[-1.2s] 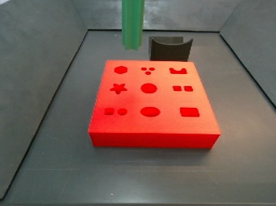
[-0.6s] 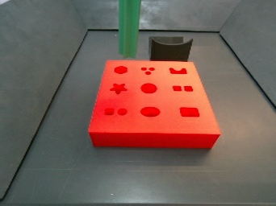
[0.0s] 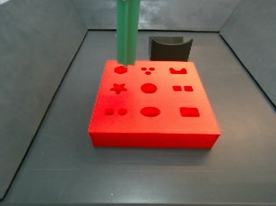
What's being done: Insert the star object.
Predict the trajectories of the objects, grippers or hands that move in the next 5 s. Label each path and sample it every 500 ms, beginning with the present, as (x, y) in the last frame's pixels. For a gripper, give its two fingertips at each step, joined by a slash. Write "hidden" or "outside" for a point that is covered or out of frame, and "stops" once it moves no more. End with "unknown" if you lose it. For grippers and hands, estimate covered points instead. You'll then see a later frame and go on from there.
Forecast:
green star peg: (127, 25) (135, 35) (131, 36) (127, 42) (123, 49) (121, 49) (116, 48) (117, 51) (118, 53) (117, 57) (118, 63)
gripper: outside (149, 7)/(128, 11) (145, 7)/(123, 12) (136, 17)/(116, 22) (136, 31)/(117, 36) (130, 28)/(111, 33) (128, 31)/(109, 36) (127, 35)/(107, 40) (131, 37)/(112, 42) (130, 40)/(111, 44) (129, 45)/(110, 49)

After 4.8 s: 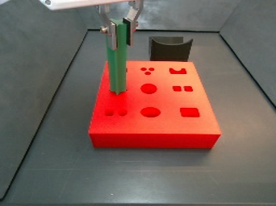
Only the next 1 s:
green star peg: (117, 59) (119, 68) (119, 76)
gripper: (129, 43)/(110, 48) (131, 53)/(113, 57) (131, 63)/(113, 67)

